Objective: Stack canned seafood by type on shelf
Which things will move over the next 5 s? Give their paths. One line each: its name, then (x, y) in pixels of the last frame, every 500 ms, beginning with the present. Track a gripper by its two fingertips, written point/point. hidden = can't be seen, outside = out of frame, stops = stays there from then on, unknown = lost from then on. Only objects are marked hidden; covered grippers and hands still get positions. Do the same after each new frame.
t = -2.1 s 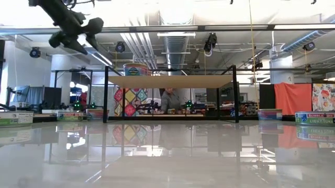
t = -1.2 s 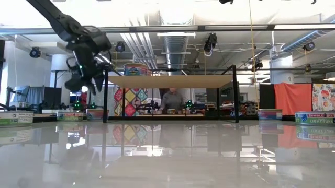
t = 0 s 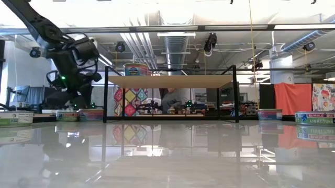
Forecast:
blue and pink Wild Planet can: (92, 115) (90, 115) (85, 115) (86, 116) (87, 116) (87, 116) (87, 116) (87, 116) (119, 117) (152, 117) (160, 117)
robot's left gripper: (85, 110)/(88, 107) (79, 113)/(83, 110) (73, 112)/(78, 109) (75, 109)/(80, 104) (105, 90)/(108, 84) (86, 68)/(87, 66) (51, 82)/(52, 84) (62, 108)/(63, 111) (96, 123)/(97, 123) (140, 107)/(138, 109) (127, 100)/(129, 101)
robot's right gripper: outside outside outside outside (202, 6)/(202, 6) (202, 10)/(202, 10) (193, 22)/(193, 22) (195, 22)/(195, 22) (197, 23)/(197, 23) (209, 45)/(209, 45) (205, 73)/(205, 72)

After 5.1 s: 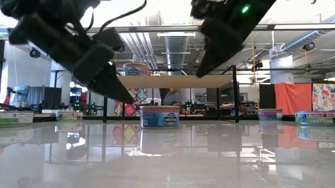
blue and pink Wild Planet can: (160, 117) (160, 117) (161, 117) (162, 115) (166, 114) (168, 117) (171, 116) (173, 115) (160, 74) (140, 39) (134, 47)
robot's left gripper: (129, 103)/(133, 103) (134, 131)/(146, 137) (145, 129)/(158, 134) (147, 123)/(161, 129) (151, 125)/(164, 129) (156, 127)/(169, 131) (160, 124)/(172, 130) (170, 119)/(181, 123) (160, 79)/(165, 74) (137, 36)/(143, 32) (136, 52)/(140, 48)
robot's right gripper: (198, 77)/(199, 77) (186, 99)/(186, 99) (181, 118)/(181, 118) (178, 124)/(178, 124) (182, 126)/(182, 126) (185, 127)/(185, 127) (196, 116)/(196, 116) (183, 118)/(183, 118) (198, 76)/(198, 76) (204, 47)/(204, 47) (206, 55)/(206, 55)

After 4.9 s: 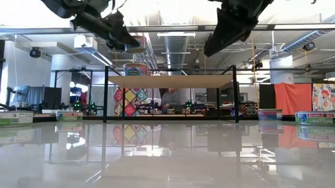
blue and pink Wild Planet can: (133, 44) (140, 61) (140, 64) stops
robot's left gripper: (135, 50)/(139, 46) (141, 65)/(144, 63) (141, 72)/(144, 68) (140, 72)/(143, 69) (140, 73)/(143, 69) (140, 73)/(142, 69) (138, 70)/(141, 66) (137, 68)/(139, 64) (137, 68)/(139, 64) (135, 64)/(137, 62) (127, 53)/(128, 48)
robot's right gripper: (207, 55)/(207, 55) (199, 50)/(199, 50) (186, 50)/(186, 50) (166, 37)/(166, 37) (149, 45)/(149, 45) (140, 56)/(140, 56) (141, 61)/(141, 61) (141, 60)/(141, 60) (141, 56)/(141, 56) (141, 56)/(141, 56) (151, 46)/(151, 46)

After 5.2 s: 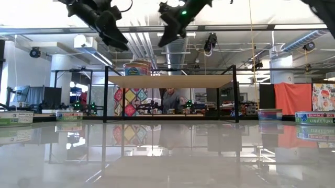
blue and pink Wild Planet can: (270, 114) (270, 114) (270, 114) (270, 114) (270, 114) (270, 114) (270, 114) (270, 114) (268, 113) (266, 111) (260, 110)
robot's left gripper: (129, 50)/(128, 43) (138, 40)/(130, 31) (137, 48)/(129, 38) (138, 47)/(129, 38) (138, 48)/(129, 38) (137, 48)/(129, 39) (137, 48)/(129, 39) (137, 48)/(129, 39) (137, 49)/(129, 38) (137, 49)/(129, 38) (138, 47)/(131, 36)
robot's right gripper: (161, 45)/(161, 45) (219, 48)/(219, 48) (245, 65)/(245, 65) (270, 75)/(270, 75) (277, 84)/(277, 84) (275, 90)/(275, 89) (271, 98)/(271, 97) (266, 98)/(266, 98) (264, 107)/(264, 107) (266, 109)/(266, 109) (264, 97)/(264, 97)

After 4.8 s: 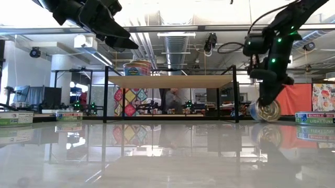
blue and pink Wild Planet can: (265, 110) (252, 110) (243, 109) (243, 110) (244, 110) (248, 110) (250, 110) (250, 109) (253, 109) (258, 108) (264, 107)
robot's left gripper: (138, 47)/(130, 37) (138, 47)/(131, 36) (138, 47)/(131, 36) (138, 47)/(131, 36) (138, 47)/(131, 36) (138, 47)/(131, 36) (142, 41)/(135, 29) (141, 42)/(132, 29) (141, 36)/(129, 21) (137, 18)/outside (125, 15)/outside
robot's right gripper: (267, 103)/(267, 103) (256, 99)/(256, 99) (240, 95)/(240, 95) (241, 91)/(241, 91) (239, 95)/(243, 95) (248, 93)/(250, 93) (249, 81)/(254, 82) (244, 96)/(249, 98) (243, 97)/(248, 100) (245, 89)/(251, 94) (239, 50)/(242, 54)

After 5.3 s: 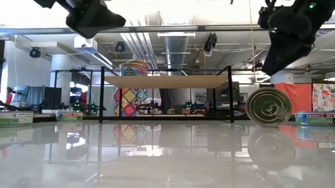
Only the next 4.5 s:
blue and pink Wild Planet can: (267, 107) (276, 107) (254, 100) (229, 107) (205, 109) (207, 116) (207, 118) (202, 118) (193, 118) (192, 118)
robot's left gripper: (123, 22)/outside (128, 18)/outside (127, 1)/outside outside outside (135, 1)/outside (131, 53)/(120, 26) (140, 93)/(138, 78) (159, 113)/(163, 107) (162, 126)/(165, 124)
robot's right gripper: (265, 71)/(269, 74) (278, 100)/(279, 98) (253, 99)/(257, 106) (221, 96)/(229, 107) (198, 103)/(211, 119) (194, 82)/(207, 104) (258, 97)/(251, 104) (231, 117)/(225, 115) (218, 114)/(207, 112) (231, 98)/(219, 100)

